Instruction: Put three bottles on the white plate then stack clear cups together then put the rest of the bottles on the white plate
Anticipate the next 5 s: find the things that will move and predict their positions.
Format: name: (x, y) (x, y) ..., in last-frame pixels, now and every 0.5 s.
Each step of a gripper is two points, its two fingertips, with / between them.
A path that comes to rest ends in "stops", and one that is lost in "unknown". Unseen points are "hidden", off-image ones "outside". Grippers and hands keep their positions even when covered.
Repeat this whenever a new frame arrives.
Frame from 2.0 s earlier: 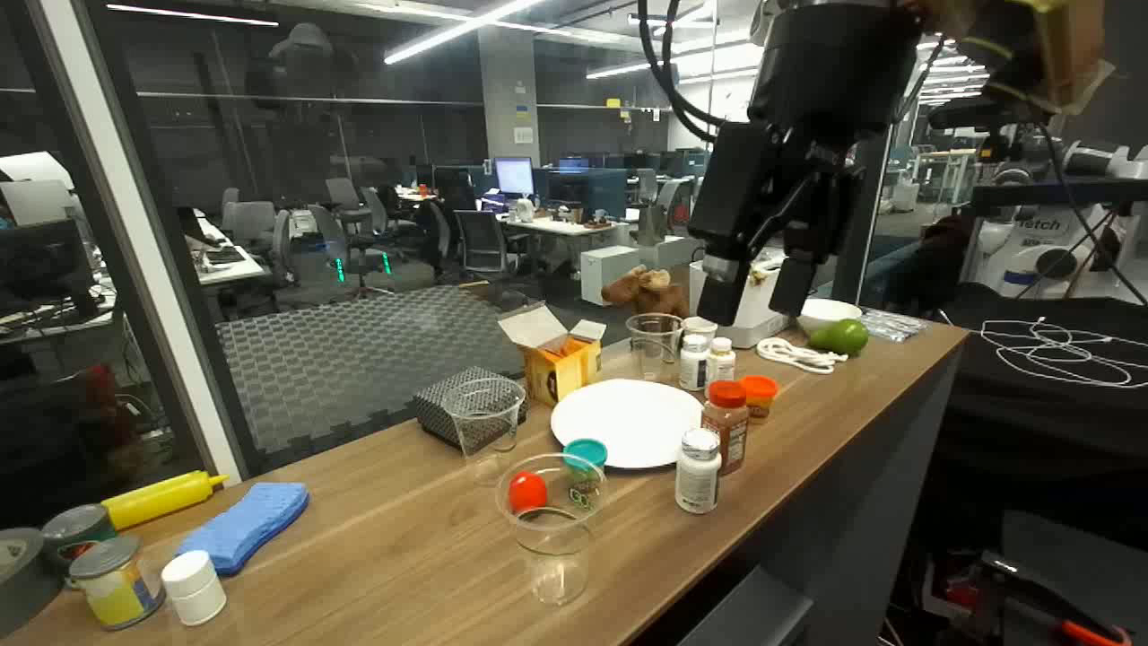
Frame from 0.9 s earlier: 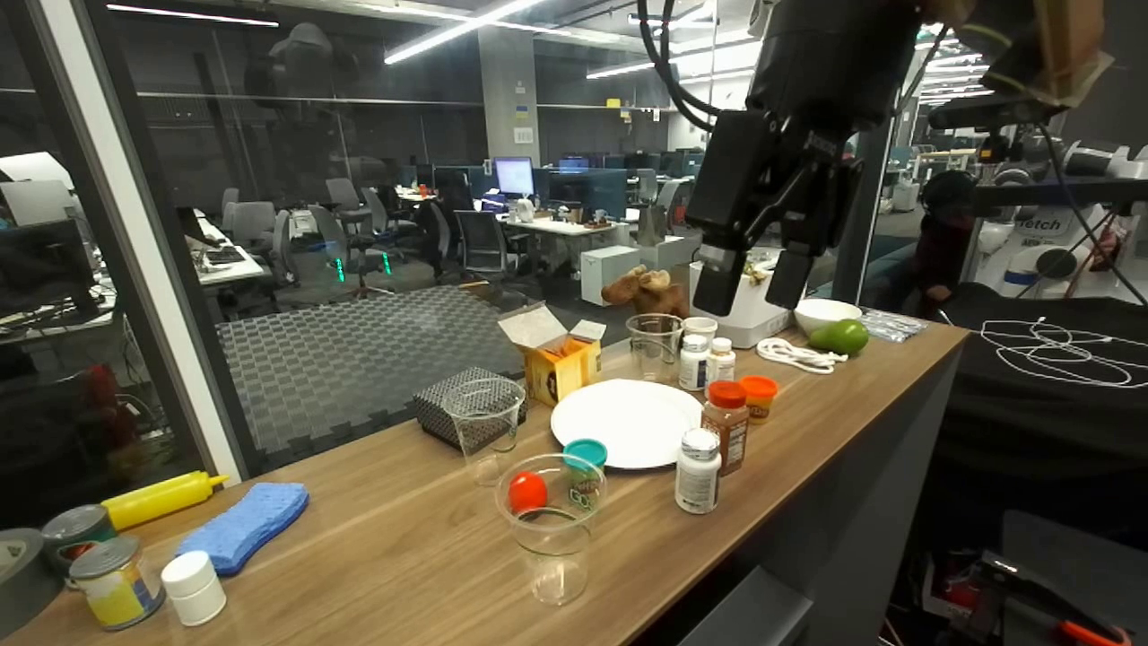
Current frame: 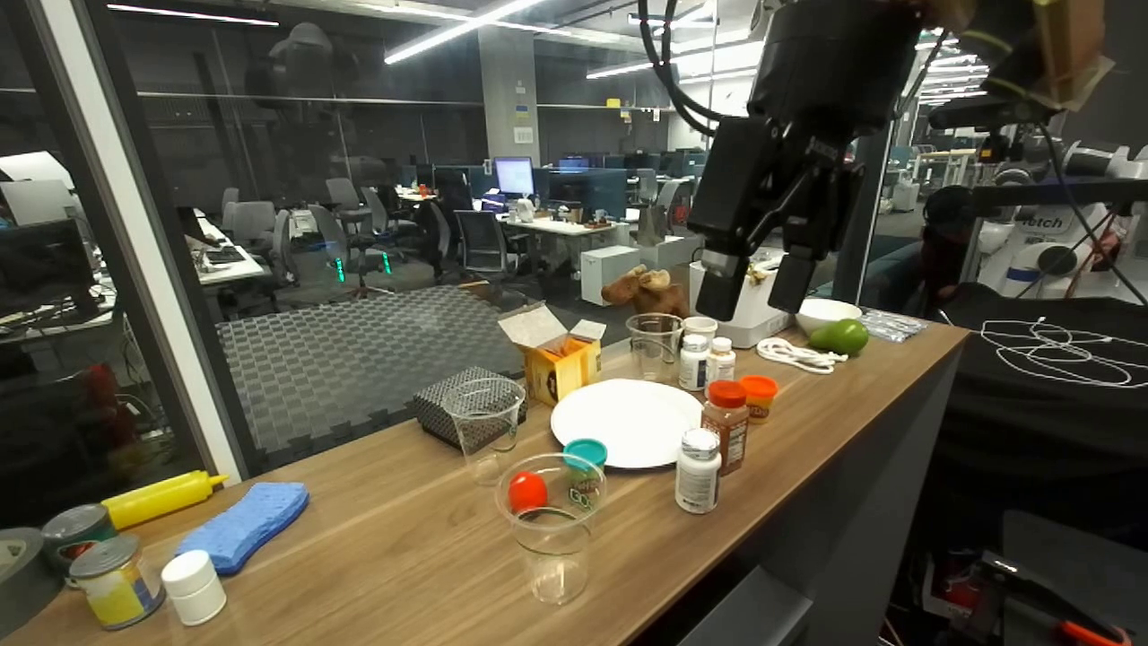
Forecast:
spice bottle with red cap: (723, 429) (723, 429) (723, 429) (723, 429) (723, 429) (723, 429) (721, 424) (705, 392) (681, 380) (657, 368) (624, 355)
gripper: (779, 307)/(716, 314) (824, 325)/(764, 337) (846, 357)/(789, 374) (805, 373)/(752, 391) (774, 385)/(721, 402) (750, 396)/(716, 407) (744, 397)/(718, 406) (724, 360)/(697, 373) (744, 333)/(717, 352) (685, 334)/(658, 347) (644, 328)/(618, 336)

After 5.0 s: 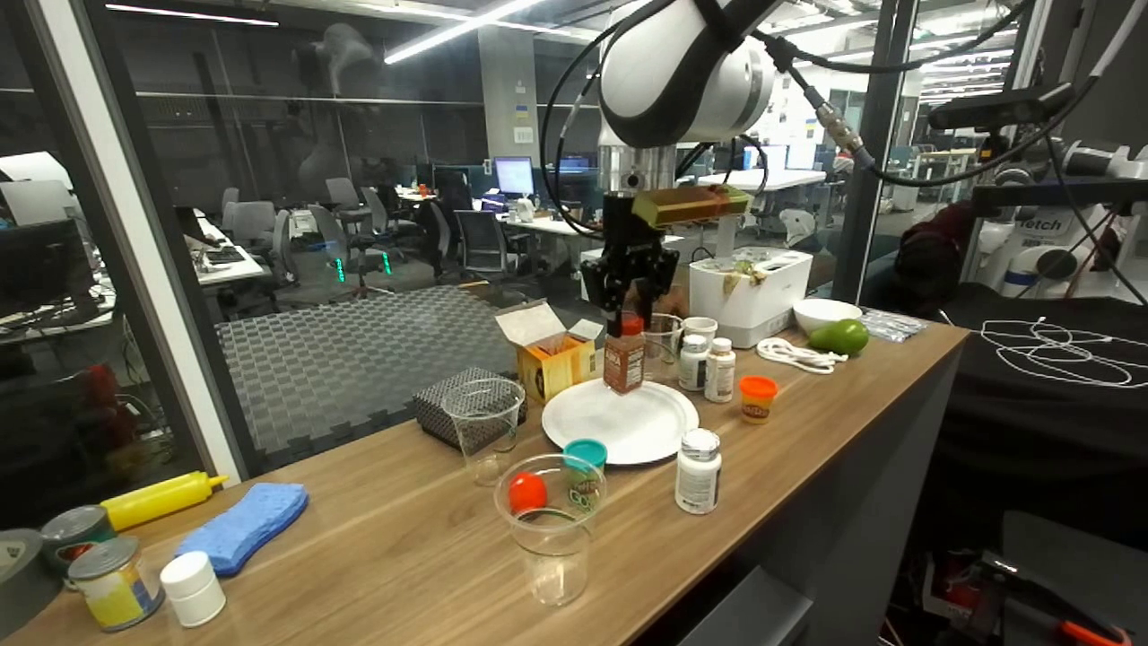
spice bottle with red cap: (624, 355) (604, 372) (597, 384) stops
wide white pill bottle: (698, 470) (698, 470) (698, 470) (698, 470) (698, 470) (698, 470) (698, 470) (698, 470) (701, 467) (704, 463) (691, 431)
gripper: (644, 328)/(618, 336) (623, 351)/(598, 356) (619, 357)/(585, 363) (613, 335)/(560, 344) (661, 355)/(594, 370) (755, 406)/(685, 425) (771, 424)/(705, 436) (769, 437)/(709, 449) (747, 447)/(691, 467) (725, 450)/(694, 465) (712, 419)/(681, 434)

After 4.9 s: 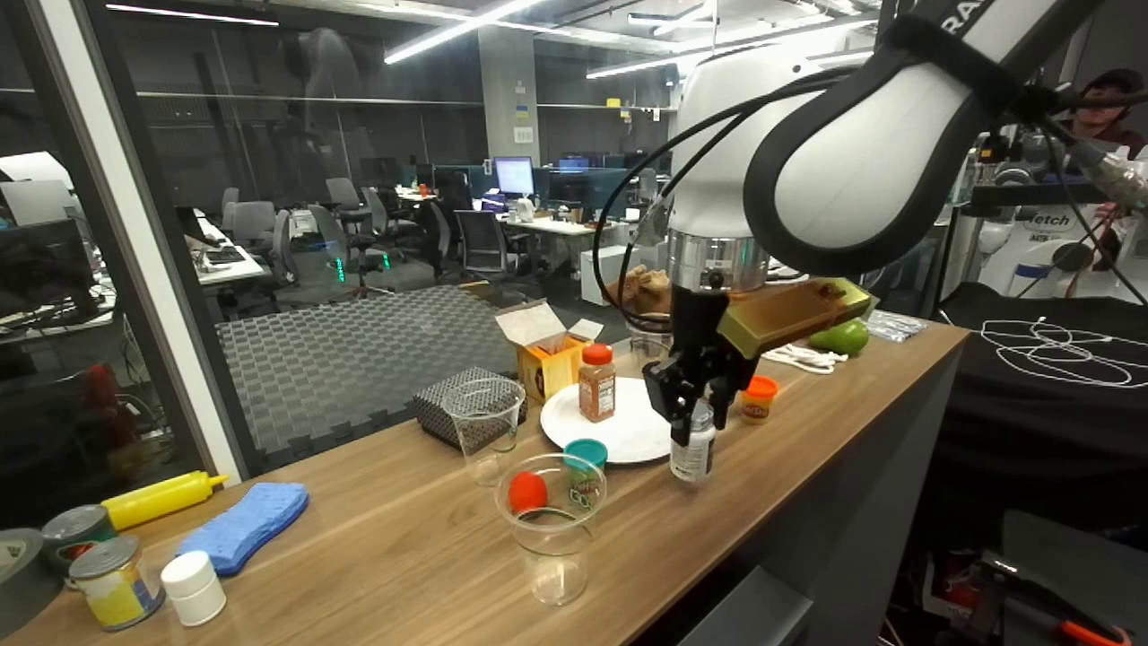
wide white pill bottle: (692, 441) (679, 364) (667, 350) (655, 354) (645, 368) (638, 380) stops
gripper: (713, 427)/(681, 442) (700, 351)/(667, 361) (695, 332)/(663, 336) (676, 347)/(645, 348) (664, 364)/(635, 366) (657, 375)/(628, 377) (662, 365)/(611, 368) (652, 331)/(597, 332) (683, 308)/(626, 310) (741, 304)/(685, 310) (777, 309)/(728, 320)

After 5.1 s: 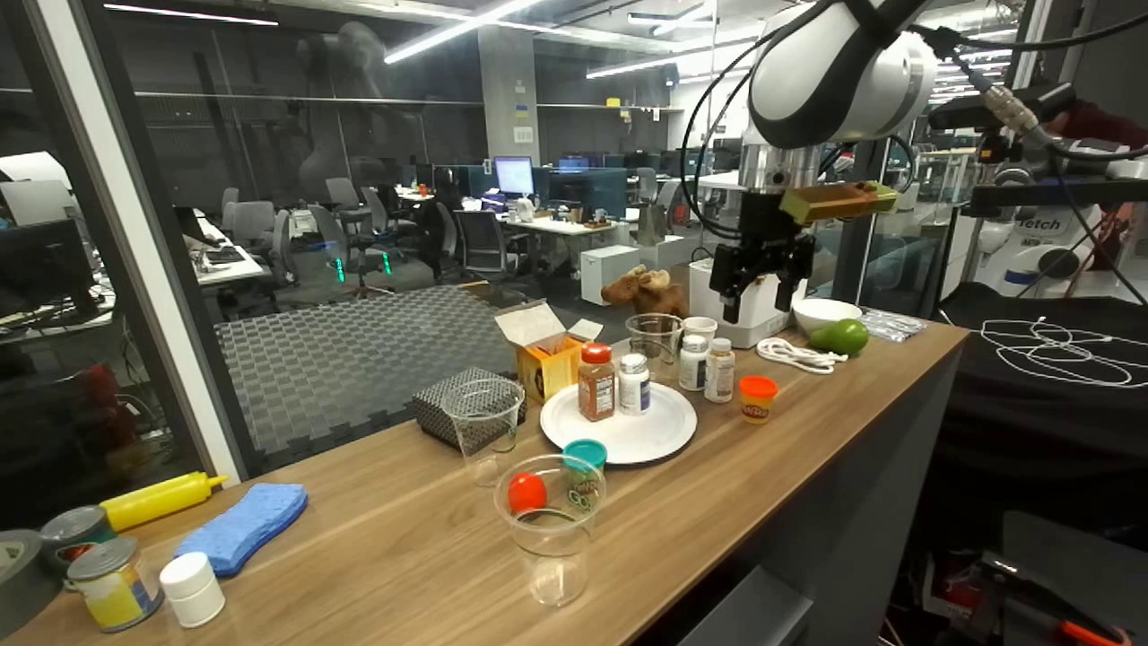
slim white pill bottle: (719, 370) (719, 370) (719, 370) (719, 370) (721, 370) (707, 367) (672, 368) (640, 387) (616, 396) (590, 395) (585, 402)
gripper: (781, 311)/(734, 323) (774, 330)/(733, 339) (759, 340)/(720, 349) (743, 347)/(716, 354) (735, 353)/(722, 357) (730, 348)/(716, 353) (681, 344)/(665, 351) (654, 366)/(638, 373) (625, 373)/(608, 378) (603, 372)/(586, 377) (600, 382)/(579, 388)

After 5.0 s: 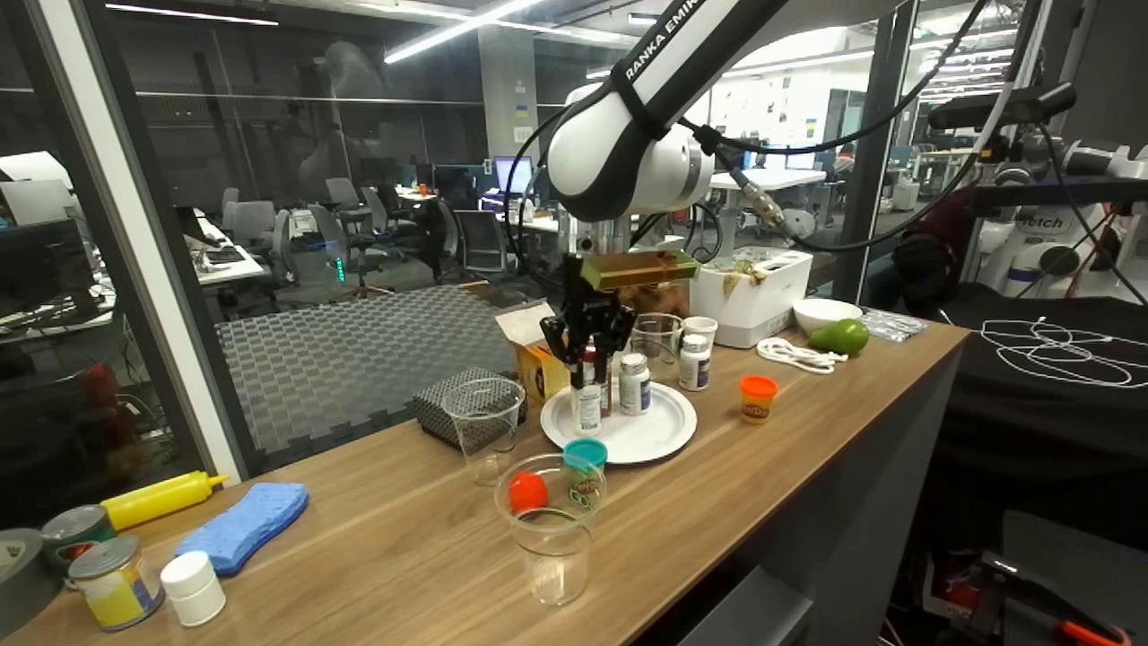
clear plastic cup with logo: (553, 526) (553, 526) (553, 526) (553, 526) (553, 526) (553, 526) (553, 525) (554, 522) (532, 481) (491, 407) (477, 326)
gripper: (600, 382)/(579, 388) (592, 372)/(541, 385) (561, 352)/(496, 370) (595, 369)/(520, 395) (656, 438)/(582, 472) (657, 445)/(587, 473) (643, 469)/(584, 494) (604, 485)/(585, 493) (584, 481)/(577, 484) (537, 408)/(532, 409) (512, 293)/(506, 292)

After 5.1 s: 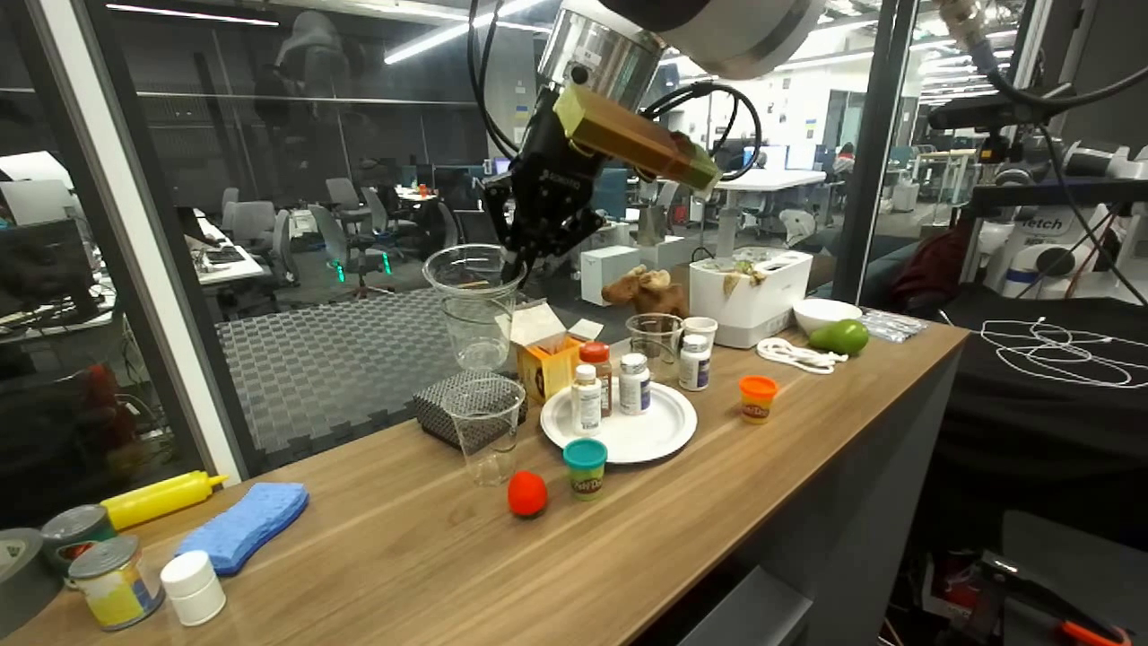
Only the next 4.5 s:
clear plastic cup with logo: (477, 303) (481, 332) (487, 357) (484, 398) (480, 424) stops
gripper: (514, 285)/(509, 284) (517, 313)/(512, 312) (524, 341)/(520, 340) (526, 357)/(509, 354) (539, 364)/(480, 356) (553, 383)/(486, 382) (555, 396)/(489, 400) (549, 398)/(488, 403) (527, 406)/(503, 408) (511, 405)/(506, 405)

